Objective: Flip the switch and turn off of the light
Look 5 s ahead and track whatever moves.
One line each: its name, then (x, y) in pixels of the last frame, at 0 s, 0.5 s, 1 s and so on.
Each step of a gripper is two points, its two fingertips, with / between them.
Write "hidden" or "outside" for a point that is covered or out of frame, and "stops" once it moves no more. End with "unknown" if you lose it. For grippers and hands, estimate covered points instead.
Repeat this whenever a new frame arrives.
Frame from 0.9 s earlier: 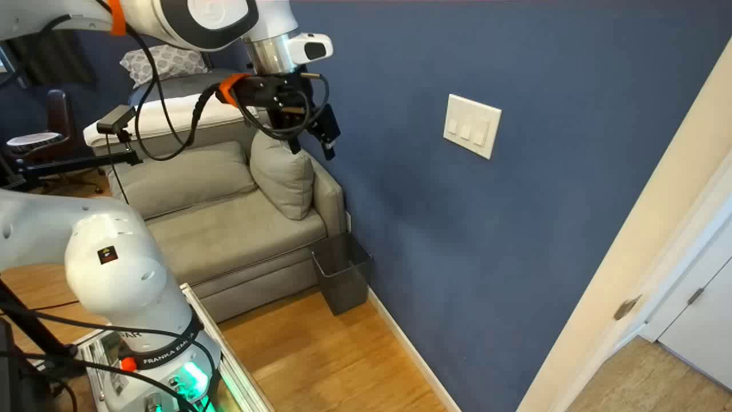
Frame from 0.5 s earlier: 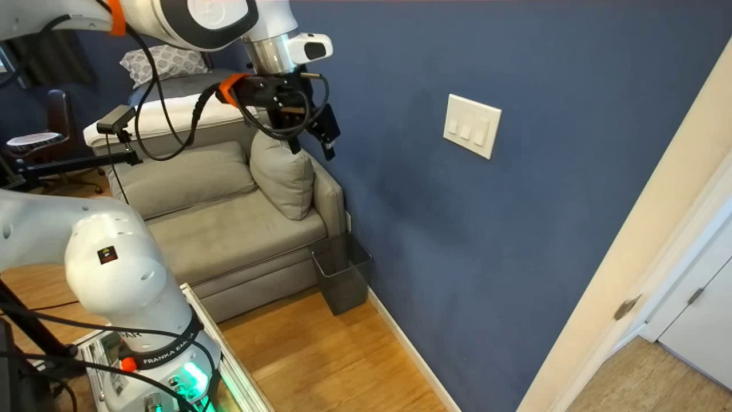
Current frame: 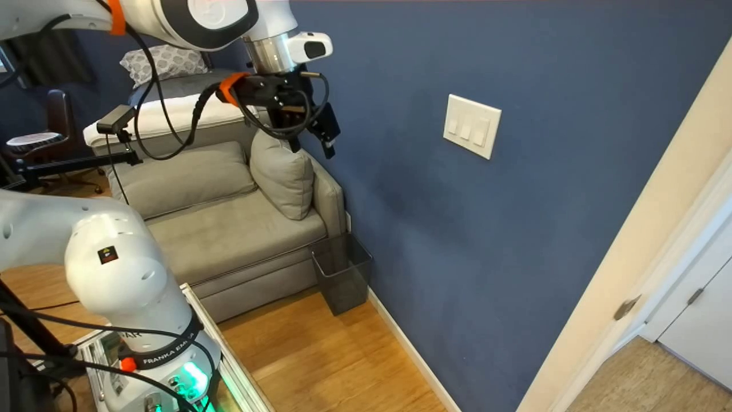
gripper: (332, 156)/(300, 150) (349, 126)/(319, 118) (388, 122)/(371, 114) (433, 118)/(431, 117) (448, 119)/(447, 119) (446, 126)/(446, 126) (459, 136)/(458, 135) (470, 139)/(470, 139) (476, 143)/(476, 143) (464, 154)/(464, 154) (445, 149)/(433, 142)

